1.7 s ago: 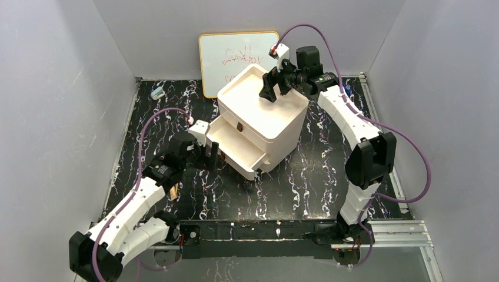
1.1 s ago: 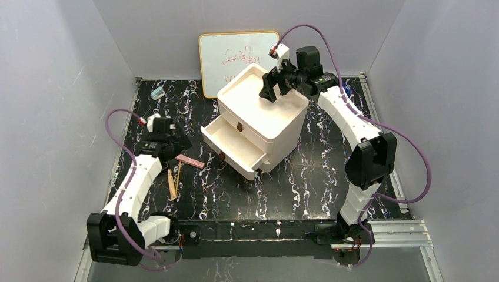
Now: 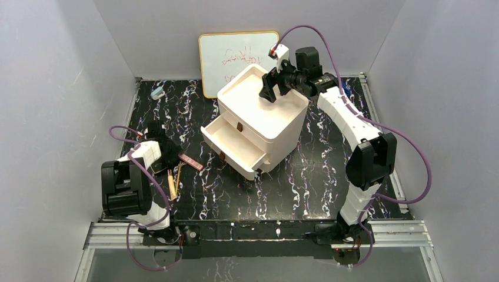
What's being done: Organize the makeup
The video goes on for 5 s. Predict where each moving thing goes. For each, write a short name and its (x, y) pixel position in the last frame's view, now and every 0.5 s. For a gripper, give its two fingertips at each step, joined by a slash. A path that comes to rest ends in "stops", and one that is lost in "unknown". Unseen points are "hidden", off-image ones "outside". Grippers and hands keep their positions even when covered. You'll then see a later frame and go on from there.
pink makeup palette: (191, 162) (190, 158) (187, 132) (198, 121) (218, 129) (233, 144) (233, 151) stops
left gripper: (182, 153)/(179, 158) (184, 148)/(180, 152) (180, 121)/(177, 126) (189, 109)/(185, 115) (208, 117)/(204, 123) (224, 128)/(219, 135) (210, 121)/(198, 136) (187, 138)/(174, 149) (181, 156)/(169, 164) (177, 162)/(166, 170) (175, 165)/(163, 173)

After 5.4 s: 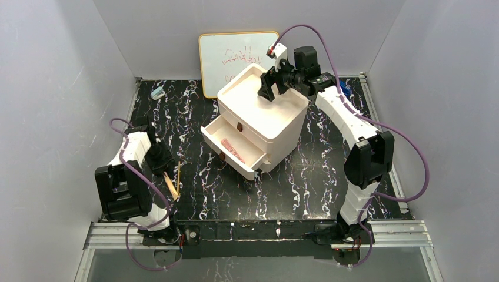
beige makeup tube: (170, 185) (170, 185) (172, 185) (178, 158) (205, 128) (235, 126) (241, 148) (240, 149) (244, 140) hidden hidden
left gripper: (172, 167)/(162, 174) (171, 167)/(162, 174) (170, 171)/(164, 176) (174, 146)/(170, 150) (200, 118)/(196, 122) (230, 117)/(226, 122) (236, 138)/(231, 145) (234, 126)/(223, 145) (222, 121)/(216, 135) (230, 137)/(224, 149) (238, 145)/(233, 156)

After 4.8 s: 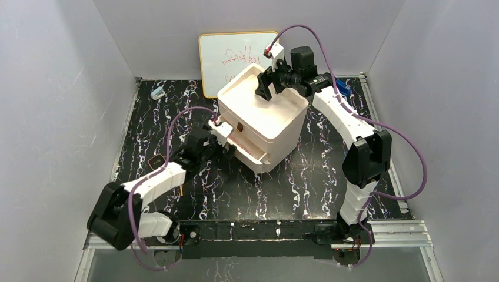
white drawer with brown handle: (242, 145) (247, 140) (248, 139) (249, 137) (249, 136) (248, 136) (246, 136) (241, 136) stops
white drawer with brown handle: hidden hidden hidden (249, 147) (248, 148) (242, 151) (238, 153) (228, 153) stops
left gripper: (235, 147)/(230, 158) (245, 140)/(240, 152) (242, 146)/(237, 160) (241, 146)/(237, 159) (241, 146)/(236, 158) (232, 151)/(228, 158) (229, 149)/(224, 157) (214, 152)/(208, 162) (203, 144)/(196, 159) (192, 155)/(181, 164) (187, 163)/(180, 166)

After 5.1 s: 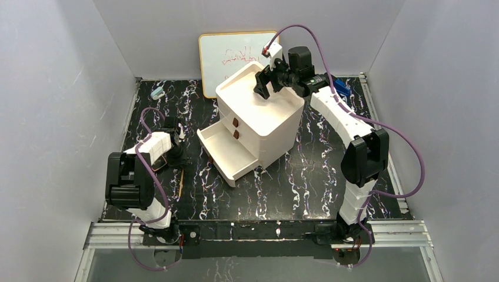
thin gold makeup pencil: (182, 181) (186, 167) (212, 134) (226, 152) stops
black square compact: (157, 163) (157, 163) (157, 163) hidden (157, 163) (157, 163) (157, 163) (157, 163) (161, 156) (188, 115) (224, 134)
left gripper: (186, 164)/(181, 167) (188, 152)/(182, 154) (202, 120)/(199, 124) (218, 139)/(214, 144) (212, 112)/(199, 124) (161, 142)/(151, 149) (172, 156)/(154, 168) (170, 156)/(153, 169) (171, 152)/(156, 162) (196, 113)/(182, 121) (232, 134)/(219, 141)

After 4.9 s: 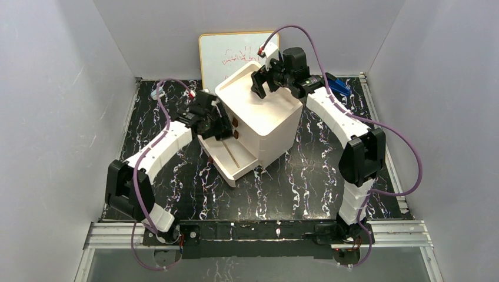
white drawer organizer: (259, 115) (259, 115) (259, 115) (259, 115) (259, 115) (259, 115) (259, 115) (265, 109) (292, 100) (296, 98) (298, 98)
white drawer with brown handle: (240, 136) (240, 136) (240, 136) (240, 136) (240, 136) (240, 136) (241, 135) (246, 129) (270, 116) (274, 115) (274, 115)
white drawer with brown handle: (228, 153) (228, 153) (228, 153) (228, 153) (228, 153) (230, 153) (235, 150) (247, 140) (270, 128) stops
black square compact: (224, 132) (227, 149) (228, 152) (234, 149) (239, 146) (241, 146) (245, 144) hidden hidden hidden hidden
left gripper: (232, 132)/(218, 139) (235, 147)/(222, 154) (236, 150)/(223, 157) (226, 137)/(214, 147) (213, 142)/(202, 155) (215, 161)/(207, 178) (222, 148)/(216, 164) (235, 128)/(230, 142) (260, 114)/(256, 127) (248, 80)/(256, 99) (227, 42)/(233, 69)
right gripper: (252, 89)/(263, 98) (252, 89)/(263, 98) (252, 89)/(263, 98) (252, 89)/(263, 98) (252, 89)/(263, 98) (251, 89)/(262, 98) (252, 88)/(262, 98) (260, 83)/(269, 93) (287, 70)/(292, 80) (296, 66)/(300, 77) (308, 57)/(310, 67)

